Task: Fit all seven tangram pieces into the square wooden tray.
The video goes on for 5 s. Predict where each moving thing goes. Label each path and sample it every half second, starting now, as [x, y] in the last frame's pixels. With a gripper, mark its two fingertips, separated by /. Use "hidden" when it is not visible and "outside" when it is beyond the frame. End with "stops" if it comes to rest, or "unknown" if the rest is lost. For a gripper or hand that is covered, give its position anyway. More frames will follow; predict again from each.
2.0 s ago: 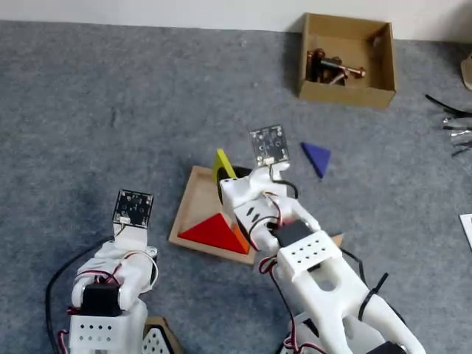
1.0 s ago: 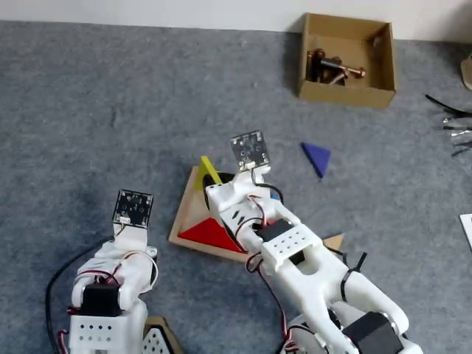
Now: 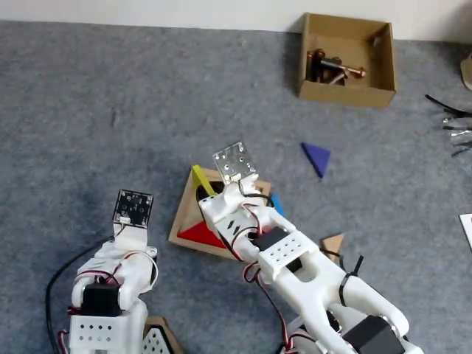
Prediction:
yellow triangle: [204, 187] [202, 201] [201, 205] [202, 207] [202, 208] [202, 209] [202, 209] [200, 204] [193, 192] stops
right gripper: [200, 187]/[209, 183] [200, 204]/[211, 199] [200, 213]/[211, 206] [201, 215]/[211, 208] [202, 217]/[211, 209] [203, 218]/[212, 210] [202, 217]/[210, 209] [196, 206]/[205, 201] [187, 186]/[198, 186] [187, 181]/[199, 182] [190, 185]/[202, 186]

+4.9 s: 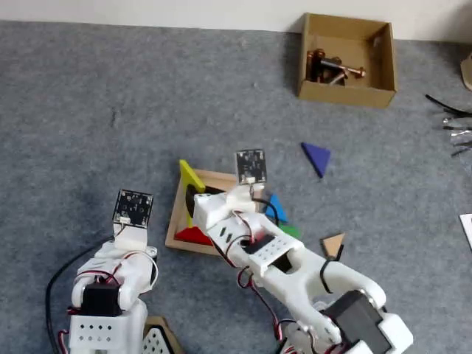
yellow triangle: [192, 190] [192, 190] [194, 198] [196, 201] stops
right gripper: [190, 185]/[202, 186] [190, 185]/[203, 188] [192, 190]/[206, 193] [187, 196]/[215, 194] [183, 199]/[212, 196] [183, 198]/[208, 192] [194, 188]/[218, 182] [204, 180]/[217, 176] [211, 181]/[215, 178] [213, 188]/[217, 186] [214, 192]/[218, 189]

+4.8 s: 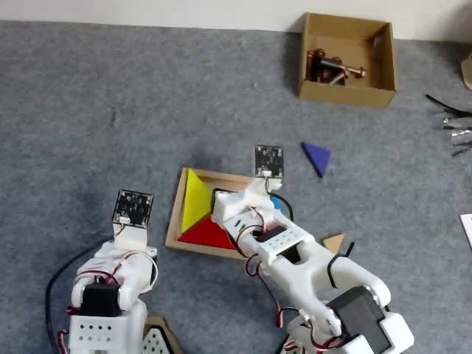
right gripper: [214, 191]/[218, 189] [214, 192]/[218, 190] [213, 194]/[218, 192] [213, 195]/[218, 193] [274, 203]/[280, 201] [301, 220]/[309, 217] [307, 211]/[315, 209] [309, 195]/[317, 194] [310, 178]/[319, 177] [300, 178]/[312, 176] [282, 199]/[295, 195]

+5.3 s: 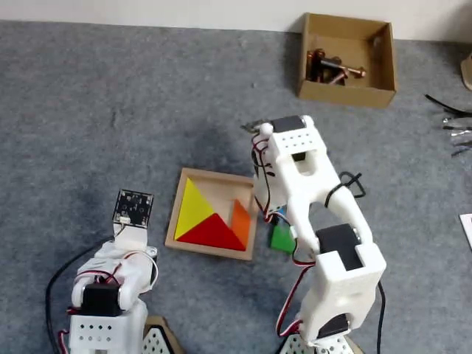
right gripper: [274, 206]/[288, 201] [273, 206]/[289, 200] [273, 206]/[289, 199] [281, 194]/[298, 187] [295, 173]/[312, 167] [306, 155]/[324, 150] [308, 151]/[327, 146] [307, 154]/[328, 147] [303, 164]/[327, 155] [302, 172]/[330, 165] [302, 170]/[332, 170]

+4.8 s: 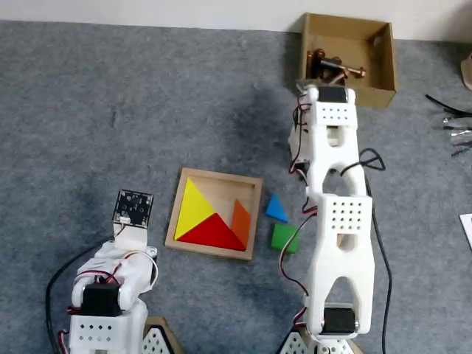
purple triangle: hidden hidden [312, 167] hidden hidden [303, 168] hidden hidden hidden [299, 170] [297, 171]
right gripper: [302, 173]/[332, 169] [302, 167]/[333, 172] [304, 162]/[336, 167] [301, 164]/[331, 164] [290, 169]/[320, 162] [284, 174]/[313, 165] [282, 175]/[312, 170] [282, 174]/[313, 175] [282, 174]/[313, 177] [285, 174]/[313, 175] [287, 172]/[315, 172]

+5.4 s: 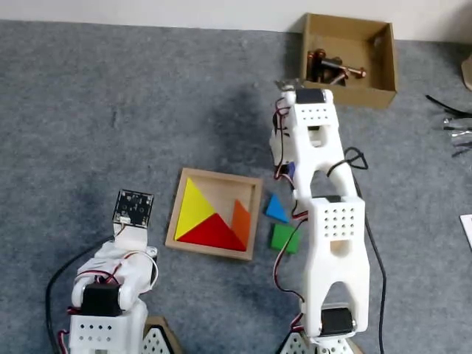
purple triangle: [296, 170] [294, 170] [292, 170] [292, 172] [291, 178] [291, 178] [291, 176] [285, 172] [269, 177] [262, 193] [261, 192]
right gripper: [285, 171]/[312, 169] [282, 172]/[305, 169] [281, 172]/[302, 169] [281, 173]/[302, 170] [282, 178]/[305, 175] [282, 177]/[305, 175] [282, 175]/[305, 172] [275, 170]/[297, 166] [259, 173]/[281, 168] [250, 189]/[271, 180] [249, 188]/[270, 178]

